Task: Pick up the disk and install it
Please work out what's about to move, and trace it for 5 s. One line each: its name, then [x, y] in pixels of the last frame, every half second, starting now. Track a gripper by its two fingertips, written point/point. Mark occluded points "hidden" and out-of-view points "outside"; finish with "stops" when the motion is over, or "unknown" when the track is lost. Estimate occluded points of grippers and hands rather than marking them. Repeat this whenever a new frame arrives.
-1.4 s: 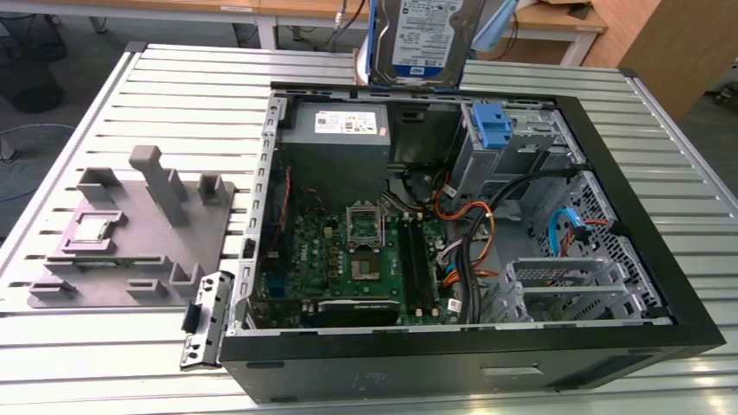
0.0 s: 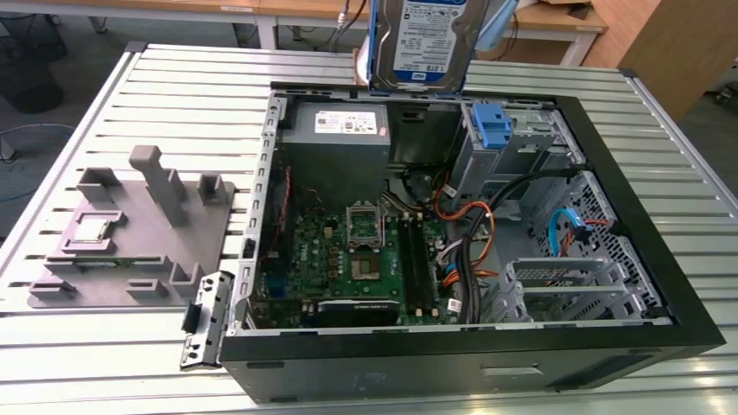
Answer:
hard disk in blue caddy: [427, 29] [427, 31] [428, 33] [429, 35] [431, 41] [434, 47] [436, 53] [438, 59] [441, 66] [444, 73] [447, 80]
gripper: outside outside outside outside outside outside outside/[434, 4] outside/[436, 11] [435, 3]/[440, 20] [438, 11]/[443, 29] [440, 20]/[446, 38]

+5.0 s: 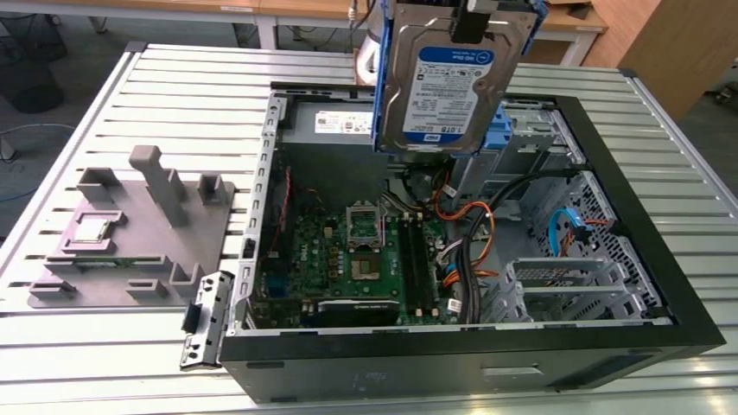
hard disk in blue caddy: [447, 80] [451, 90] [455, 100] [459, 111] [462, 120] [466, 130] [470, 142] [473, 151] [476, 156] [478, 156] [498, 156]
gripper: [440, 20]/[446, 38] [443, 27]/[449, 47] [448, 42]/[454, 63] [451, 52]/[458, 74] [454, 59]/[461, 83] [457, 69]/[464, 94] [461, 81]/[469, 107] [465, 92]/[473, 120] [466, 98]/[475, 126] [467, 98]/[475, 126] [485, 97]/[494, 126]

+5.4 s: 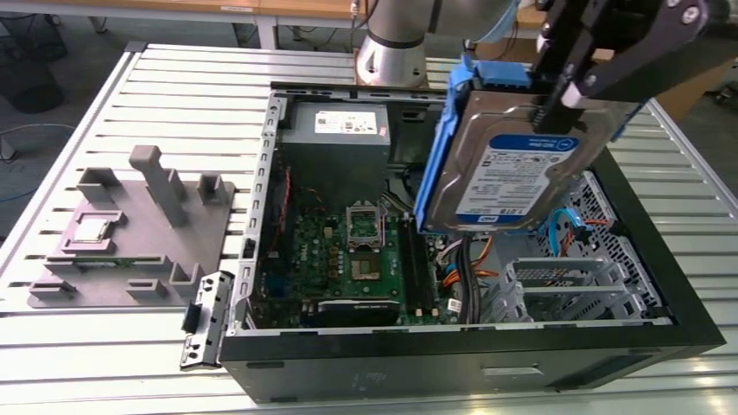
hard disk in blue caddy: [518, 156] [545, 156] [573, 157] [601, 157] [622, 159] [637, 161] [637, 169] [635, 175] [632, 182] [630, 188] [627, 194]
gripper: [513, 97]/[524, 125] [548, 96]/[561, 124] [582, 95]/[597, 123] [621, 95]/[639, 122] [647, 94]/[667, 122] [670, 95]/[691, 122] [672, 104]/[693, 132] [667, 116]/[687, 143] [665, 126]/[684, 153] [665, 132]/[684, 160] [663, 139]/[682, 167]

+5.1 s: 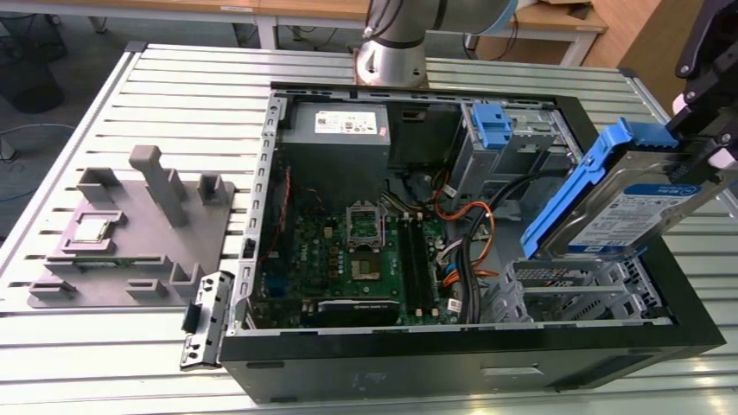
hard disk in blue caddy: [627, 195] [623, 202] [619, 207] [616, 213] [616, 216] [616, 218] [611, 225] [607, 230] stops
gripper: [663, 140]/[682, 168] [658, 148]/[677, 176] [656, 155]/[674, 183] [653, 161]/[671, 189] [652, 167]/[669, 195] [654, 171]/[671, 199] [651, 177]/[668, 205] [643, 185]/[659, 213] [641, 187]/[657, 215] stops

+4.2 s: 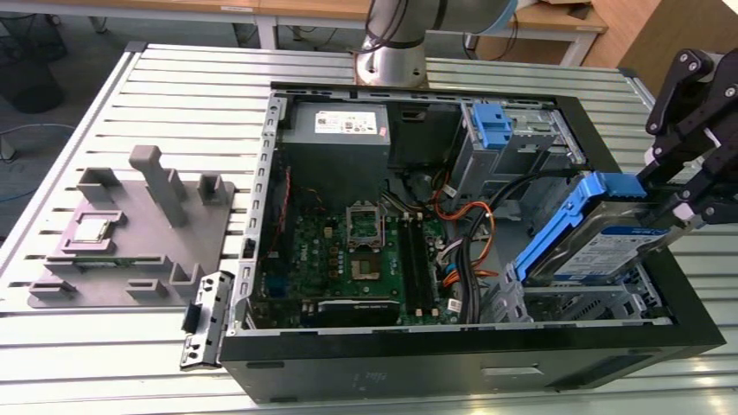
hard disk in blue caddy: [605, 232] [604, 233] [603, 234] [602, 236] [600, 237] [599, 239] [598, 240] [596, 242] stops
gripper: [640, 188]/[656, 215] [638, 189]/[654, 217] [637, 191]/[652, 219] [635, 193]/[650, 221] [633, 195]/[648, 223] [631, 197]/[646, 224] [630, 199]/[644, 226] [628, 200]/[642, 228] [626, 202]/[640, 229] stops

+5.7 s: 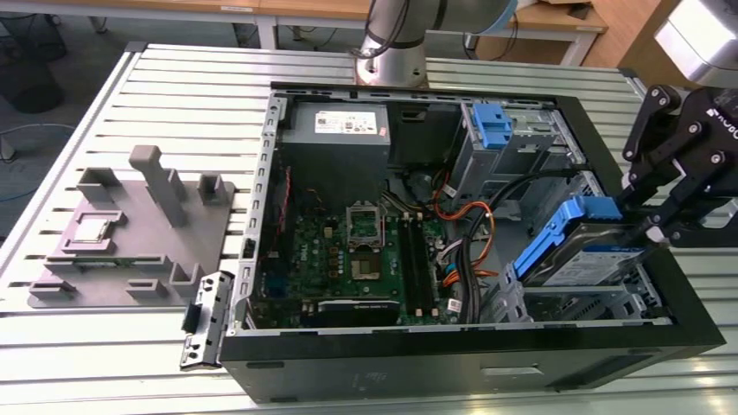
hard disk in blue caddy: [589, 248] [588, 249] [584, 253] [568, 270] [550, 288] stops

